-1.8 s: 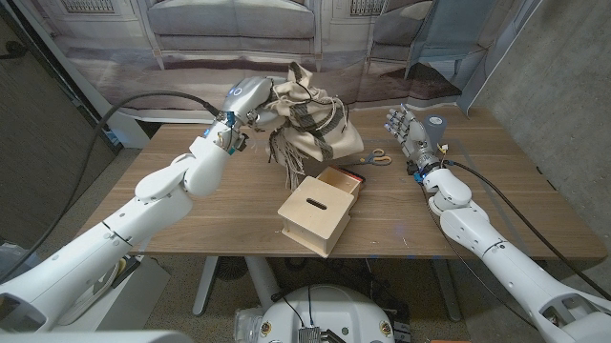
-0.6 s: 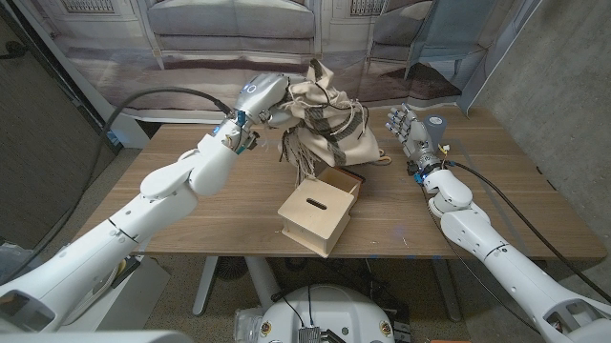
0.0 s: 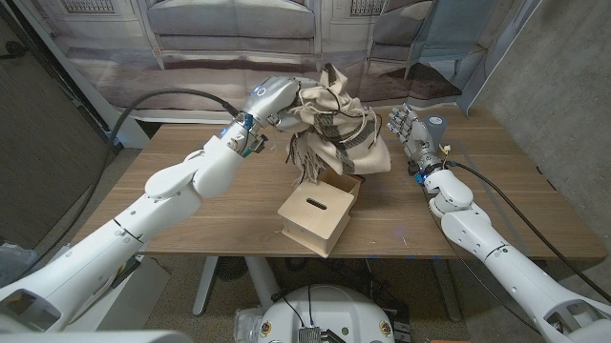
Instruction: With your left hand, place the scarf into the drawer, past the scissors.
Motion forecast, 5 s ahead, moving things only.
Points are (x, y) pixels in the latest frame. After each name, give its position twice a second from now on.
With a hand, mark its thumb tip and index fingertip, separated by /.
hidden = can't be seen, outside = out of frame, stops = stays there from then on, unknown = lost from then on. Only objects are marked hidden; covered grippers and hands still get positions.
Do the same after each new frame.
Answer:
beige plaid fringed scarf: (337, 132) (342, 141) (343, 149) (344, 157) (347, 162) (349, 168) (350, 173) (351, 177) (353, 180) (354, 183) (355, 186)
left robot hand: (310, 122)/(321, 95) (317, 131)/(327, 103) (320, 138)/(332, 111) (323, 146)/(336, 118) (327, 153)/(339, 125) (330, 158)/(342, 131) (332, 163)/(344, 136) (334, 167)/(346, 141) (334, 170)/(347, 145) (336, 175)/(348, 149) (337, 179)/(350, 154)

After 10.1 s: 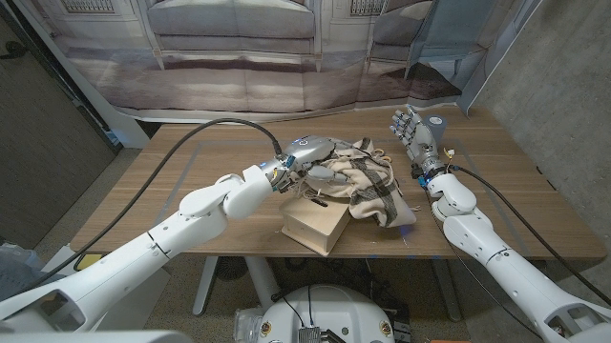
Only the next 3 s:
left robot hand: (347, 178)/(353, 149) (350, 176)/(355, 147) (355, 176)/(357, 147) (362, 176)/(359, 148) (365, 174)/(360, 148) (366, 171)/(362, 144) (367, 169)/(363, 141)

